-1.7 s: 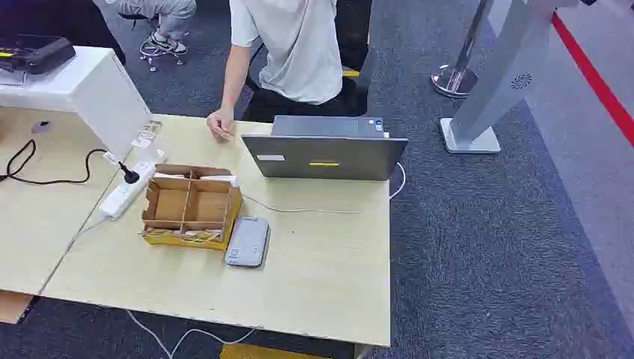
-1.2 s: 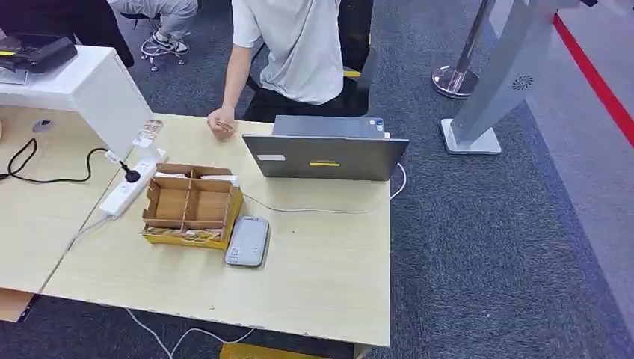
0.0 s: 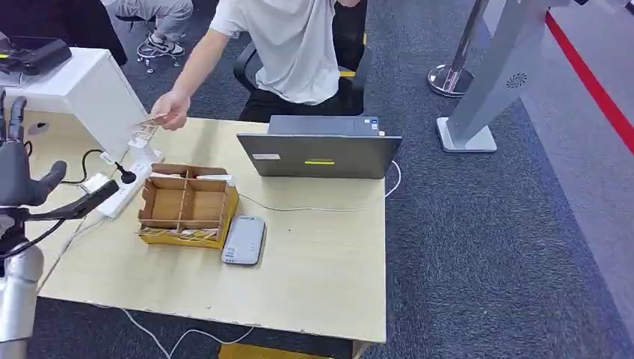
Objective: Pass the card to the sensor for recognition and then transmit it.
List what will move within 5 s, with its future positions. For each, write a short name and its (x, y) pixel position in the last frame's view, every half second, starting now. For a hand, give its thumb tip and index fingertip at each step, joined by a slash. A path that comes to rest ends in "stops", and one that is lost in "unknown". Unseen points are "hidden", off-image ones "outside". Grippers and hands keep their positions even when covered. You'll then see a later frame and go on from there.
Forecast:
pinkish printed card: (151, 120) (137, 129) (124, 137) (140, 151) (175, 169) (203, 185) (218, 199) (227, 208) (236, 216) (245, 224) (225, 169)
robot hand: (61, 165)/(21, 99) (82, 161)/(59, 117) (104, 158)/(97, 135) (133, 165)/(133, 151) (167, 179)/(168, 167) (197, 193)/(198, 181) (214, 205)/(215, 191) (224, 212)/(227, 199) (235, 219)/(238, 207) (246, 226)/(250, 214) (231, 173)/(233, 159)
human hand on the left: (158, 116)/(152, 121) (140, 123)/(132, 126) (121, 130)/(112, 130) (157, 124)/(149, 125) (229, 109)/(225, 113) (280, 95)/(279, 103) (293, 87)/(292, 97) (294, 87)/(292, 97) (295, 87)/(294, 98) (295, 87)/(295, 98) (240, 103)/(249, 112)
human hand on the right: outside outside outside outside outside (285, 32)/(280, 38) (284, 77)/(281, 86) (286, 79)/(282, 88) (287, 80)/(283, 88) (288, 80)/(284, 89) (301, 93)/(300, 102)

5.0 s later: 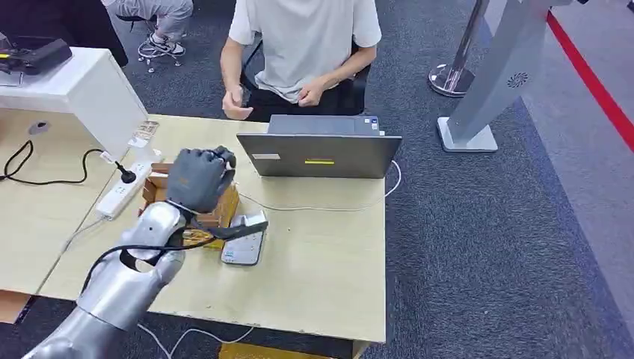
pinkish printed card: (225, 169) (214, 147) (210, 132) (231, 144) stops
robot hand: (231, 173)/(233, 159) (201, 152)/(202, 119) (183, 147)/(184, 97) (209, 201)/(215, 143) (209, 236)/(222, 180) (199, 245)/(214, 191) (197, 246)/(210, 192) (193, 242)/(203, 198) (194, 236)/(198, 216) (195, 233)/(198, 219) (199, 228)/(202, 214)
human hand on the left: (240, 103)/(249, 112) (220, 115)/(217, 120) (211, 127)/(197, 130) (236, 136)/(221, 142) stops

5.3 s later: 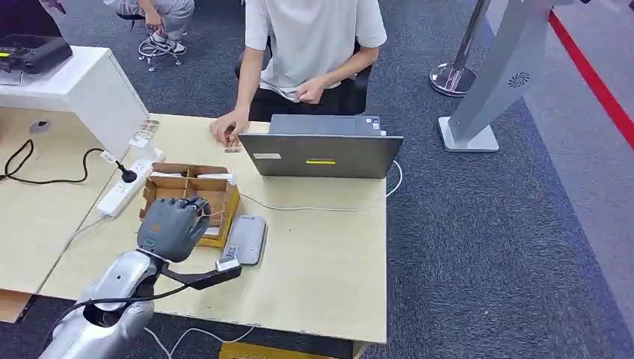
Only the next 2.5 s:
yellowish printed card: (208, 214) (207, 191) (187, 138) (163, 84) (189, 109) (221, 136)
robot hand: (205, 220)/(207, 206) (204, 198)/(206, 187) (180, 148)/(181, 136) (157, 95)/(154, 76) (161, 117)/(150, 73) (165, 137)/(143, 69)
human hand on the left: (234, 138)/(225, 143) (228, 134)/(220, 139) (194, 106)/(195, 118) (151, 74)/(160, 91) (182, 106)/(182, 114) (218, 130)/(212, 137)

